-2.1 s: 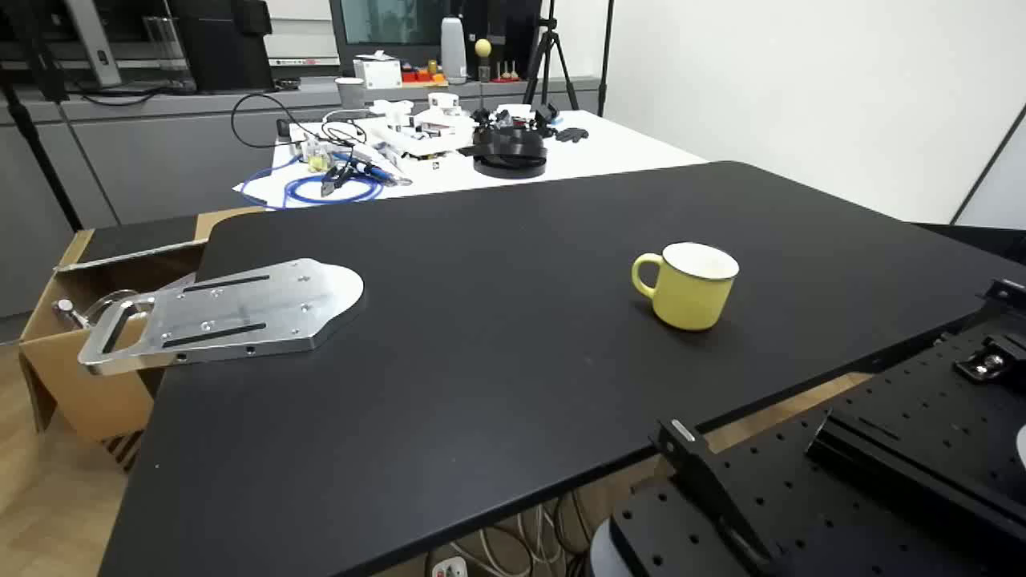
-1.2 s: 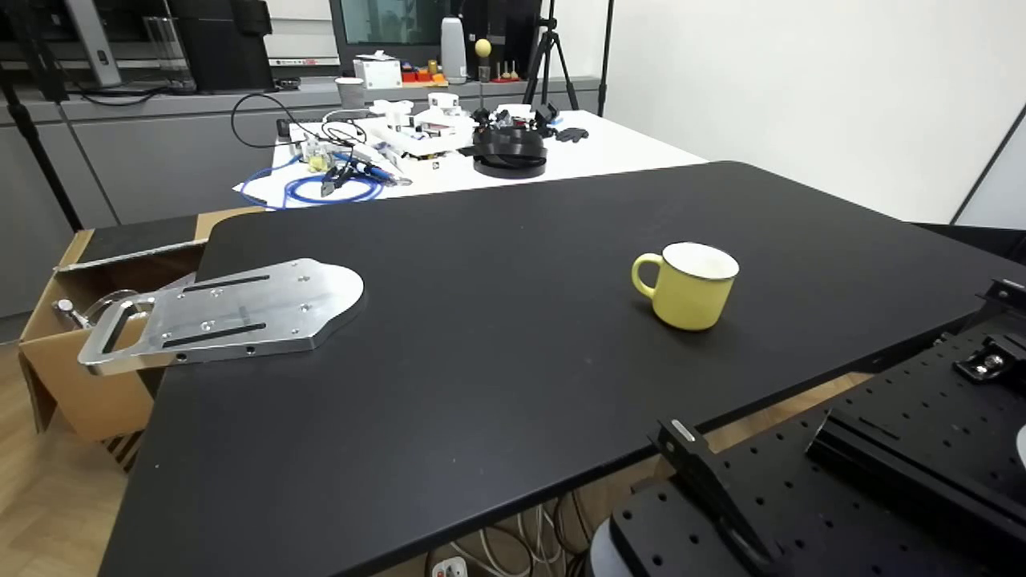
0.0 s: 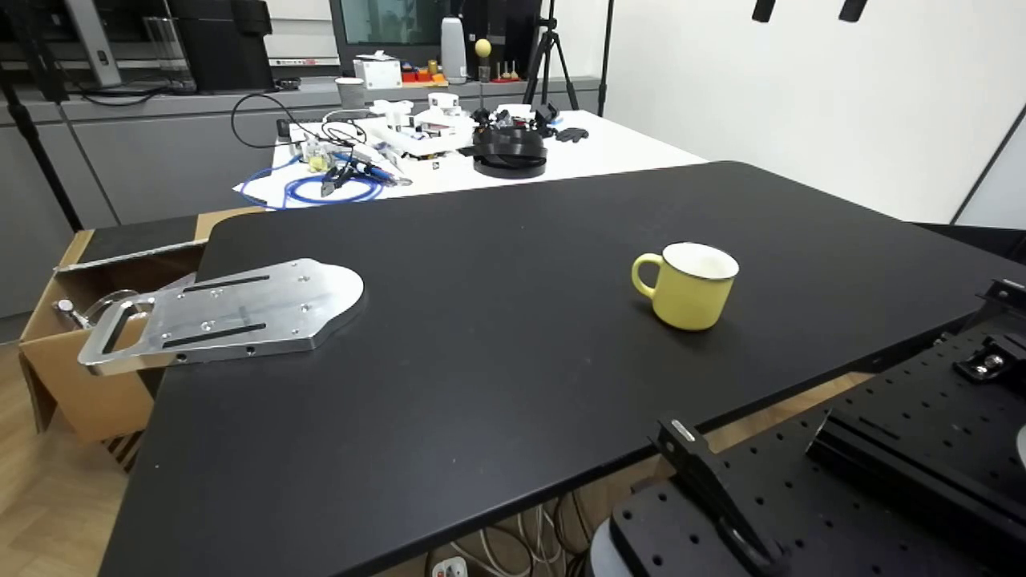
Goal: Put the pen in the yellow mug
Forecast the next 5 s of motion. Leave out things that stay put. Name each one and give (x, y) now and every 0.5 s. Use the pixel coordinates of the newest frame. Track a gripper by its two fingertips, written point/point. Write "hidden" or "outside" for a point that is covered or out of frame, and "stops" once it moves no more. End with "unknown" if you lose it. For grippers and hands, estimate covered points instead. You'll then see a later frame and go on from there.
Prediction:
gripper: (842, 19)/(763, 19) (794, 71)/(729, 67) (750, 115)/(693, 109) (723, 170)/(671, 165) (736, 214)/(684, 215) (736, 244)/(684, 248) (736, 244)/(684, 248) (736, 244)/(684, 248) (735, 244)/(683, 247) (728, 245)/(677, 245) (726, 254)/(676, 253)

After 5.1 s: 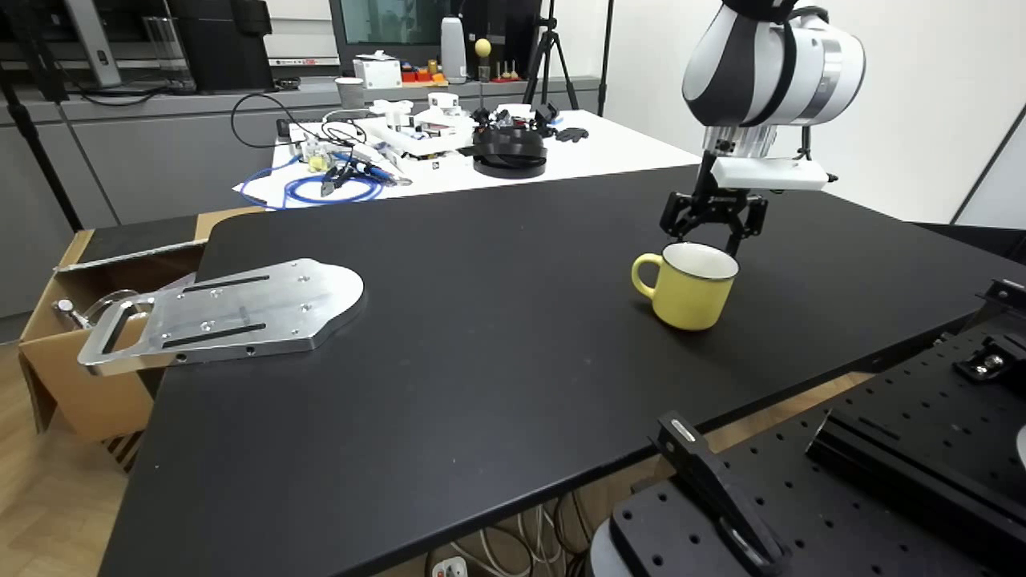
black and white pen: hidden hidden hidden hidden hidden hidden (737, 245) (732, 226) (732, 213) (727, 205) (727, 196)
gripper: (726, 256)/(676, 256) (717, 264)/(682, 264) (705, 264)/(696, 264) (721, 259)/(715, 259) (725, 252)/(718, 252) (734, 251)/(726, 252) (738, 251)/(730, 252) (732, 232)/(724, 233) (735, 218)/(727, 218) (730, 211)/(722, 212) (729, 201)/(720, 202)

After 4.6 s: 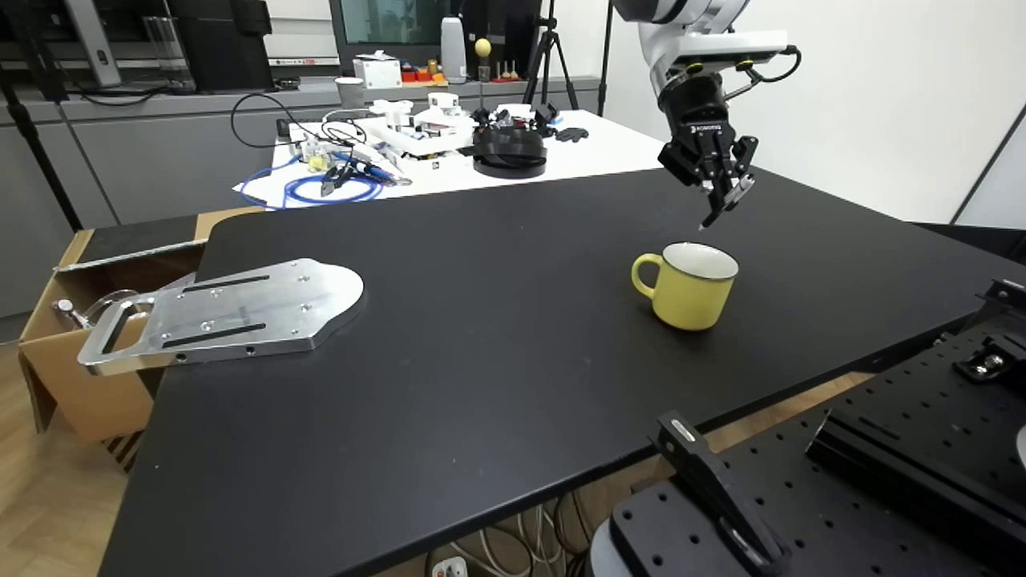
black and white pen: (726, 204) (727, 194) (729, 188) (730, 202) (732, 223) (730, 240) (718, 267) (700, 292) stops
gripper: (729, 209)/(720, 210) (729, 199)/(720, 200) (732, 196)/(723, 196) (732, 211)/(724, 212) (736, 232)/(727, 233) (734, 250)/(725, 250) (732, 258)/(723, 259) (743, 255)/(707, 256) (747, 236)/(687, 235) (747, 222)/(688, 220) (748, 221)/(690, 218)

